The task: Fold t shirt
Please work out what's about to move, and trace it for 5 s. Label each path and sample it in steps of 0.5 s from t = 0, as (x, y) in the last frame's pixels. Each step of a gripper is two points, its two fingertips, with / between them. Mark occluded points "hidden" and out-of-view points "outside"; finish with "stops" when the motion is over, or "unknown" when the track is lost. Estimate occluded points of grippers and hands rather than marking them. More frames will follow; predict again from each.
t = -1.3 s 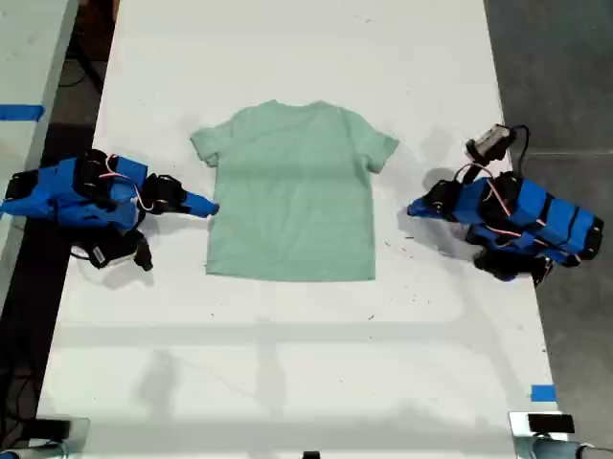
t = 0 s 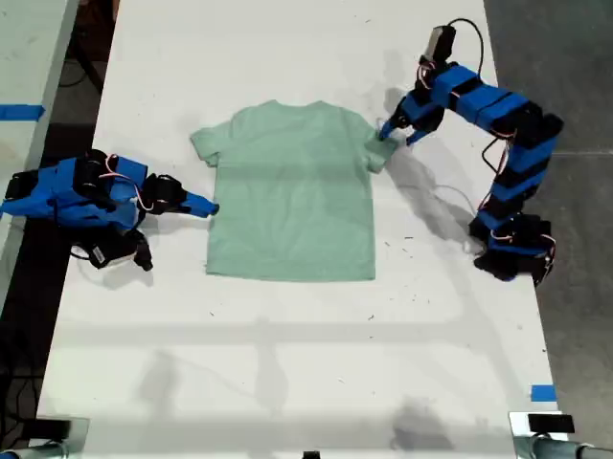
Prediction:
robot's right gripper: (407, 134)/(426, 140) (408, 136)/(410, 136) (335, 138)/(337, 138) (319, 152)/(336, 153) (394, 187)/(395, 187) (403, 235)/(404, 235) stops

